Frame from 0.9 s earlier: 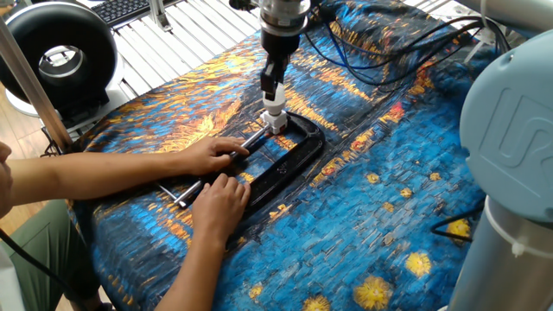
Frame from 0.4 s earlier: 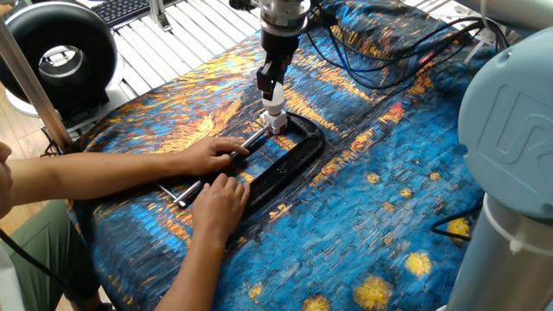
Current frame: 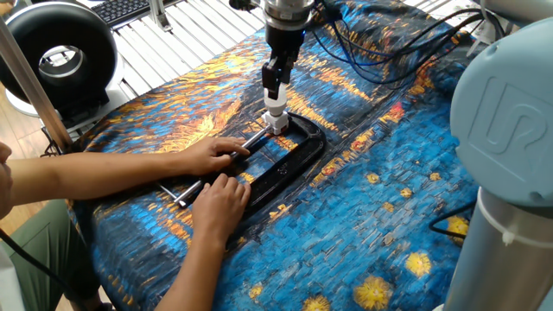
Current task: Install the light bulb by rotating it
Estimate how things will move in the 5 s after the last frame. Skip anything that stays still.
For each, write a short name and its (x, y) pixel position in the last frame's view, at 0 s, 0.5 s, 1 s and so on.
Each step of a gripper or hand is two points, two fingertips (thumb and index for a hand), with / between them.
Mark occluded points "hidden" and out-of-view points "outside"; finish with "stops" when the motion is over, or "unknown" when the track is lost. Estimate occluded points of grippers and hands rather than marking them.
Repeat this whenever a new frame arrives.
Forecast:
gripper: (273, 98)/(285, 84) (272, 99)/(282, 85) (277, 96)/(279, 81) (280, 95)/(275, 79) (279, 95)/(270, 79) (280, 97)/(269, 82) (279, 99)/(267, 84) (278, 101)/(267, 87) (278, 101)/(271, 91) (277, 100)/(274, 93) (277, 92)/(278, 87)

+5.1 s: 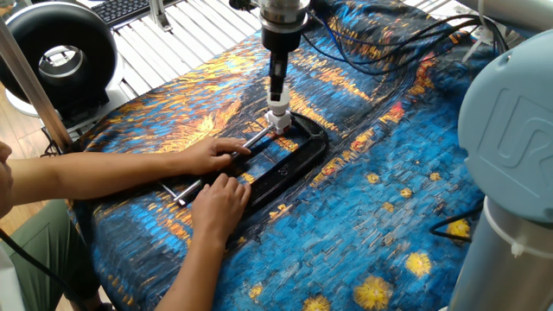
white light bulb: (278, 99) (278, 98) (278, 98) (280, 99) (275, 102) (268, 104) (269, 104) (268, 105) (268, 107) stops
white bulb socket: (279, 121) (279, 120) (279, 120) (281, 121) (276, 125) (270, 128) (271, 128) (270, 129) (270, 130) (270, 132) (270, 135)
black C-clamp: (255, 167) (255, 166) (255, 165) (256, 166) (255, 173) (252, 177) (252, 177) (252, 178) (251, 178) (249, 179) (246, 181)
hand on the left: (231, 159)/(251, 152) (231, 157)/(250, 151) (231, 156)/(250, 150) (231, 156)/(250, 151) (234, 150)/(248, 139) (270, 117)/(264, 93) (270, 118)/(264, 95) (259, 129)/(262, 108) (245, 146)/(259, 125) (236, 159)/(252, 141) (219, 179)/(238, 168)
hand on the right: (206, 184)/(223, 174) (206, 186)/(223, 173) (206, 187)/(223, 172) (206, 188)/(224, 172) (212, 181)/(229, 176) (214, 179)/(232, 179) (203, 180)/(227, 179) (197, 185)/(224, 180) (195, 189)/(222, 180) (192, 188)/(218, 180) (186, 188)/(216, 180)
gripper: (276, 91)/(277, 86) (274, 92)/(277, 87) (276, 94)/(287, 82) (276, 103)/(290, 87) (280, 102)/(291, 87) (281, 94)/(284, 77) (281, 76)/(281, 69) (283, 59)/(283, 59) (284, 53)/(285, 53) (287, 62)/(288, 62) (287, 67)/(287, 67)

